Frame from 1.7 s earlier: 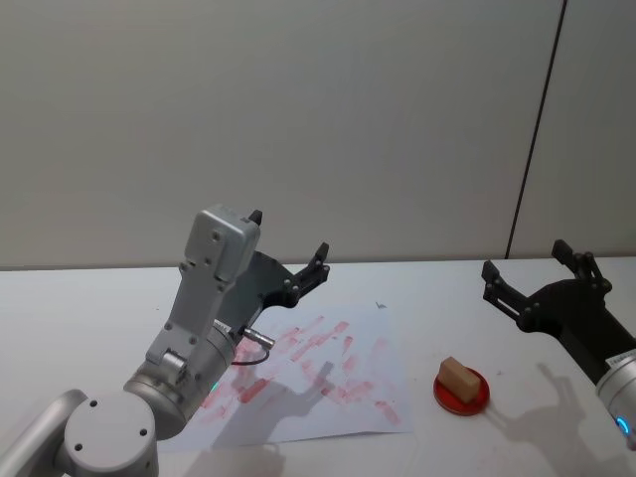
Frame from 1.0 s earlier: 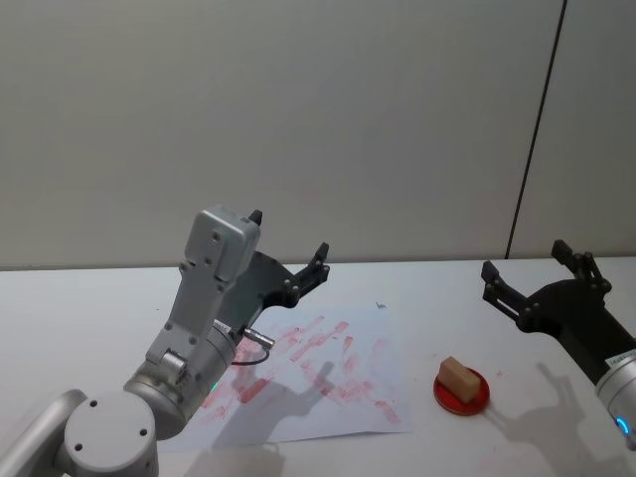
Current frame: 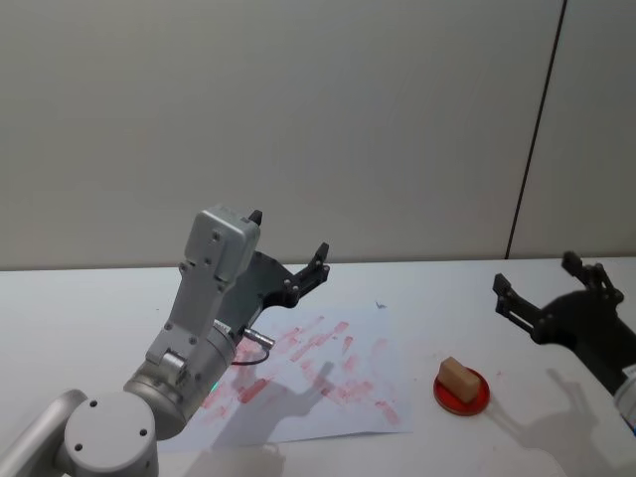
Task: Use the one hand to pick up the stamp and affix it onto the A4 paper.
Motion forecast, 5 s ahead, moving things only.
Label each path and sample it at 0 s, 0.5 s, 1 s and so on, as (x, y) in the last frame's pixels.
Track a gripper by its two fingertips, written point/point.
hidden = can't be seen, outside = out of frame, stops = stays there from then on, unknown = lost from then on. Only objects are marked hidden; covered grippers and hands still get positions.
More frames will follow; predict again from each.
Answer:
tan rectangular stamp: (459, 380) (459, 380) (459, 380) (459, 380) (459, 380) (458, 380) (454, 380) (440, 362) (389, 324) (347, 347) (329, 374)
robot's right gripper: (502, 285)/(566, 263) (514, 334)/(575, 310) (487, 381)/(543, 353) (469, 398)/(523, 367) (438, 395)/(489, 363) (430, 387)/(465, 363) (438, 379)/(450, 371) (432, 362)/(443, 355) (370, 317)/(382, 309) (328, 342)/(339, 334) (315, 379)/(325, 370)

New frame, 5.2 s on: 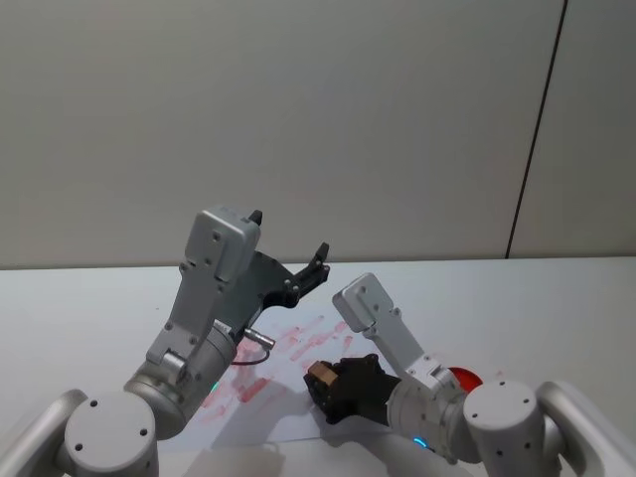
tan rectangular stamp: (325, 381) (347, 376) (364, 375) (370, 375) (380, 368) (404, 351) (429, 334) (454, 344) (465, 364) (468, 378) (464, 384)
robot's right gripper: (312, 381)/(322, 372) (331, 376)/(341, 367) (356, 379)/(366, 370) (361, 380)/(371, 372) (361, 373)/(371, 365) (362, 314)/(373, 305) (405, 309)/(417, 302) (442, 345)/(454, 338) (456, 368)/(468, 361) (452, 382)/(465, 372) (438, 394)/(474, 368)

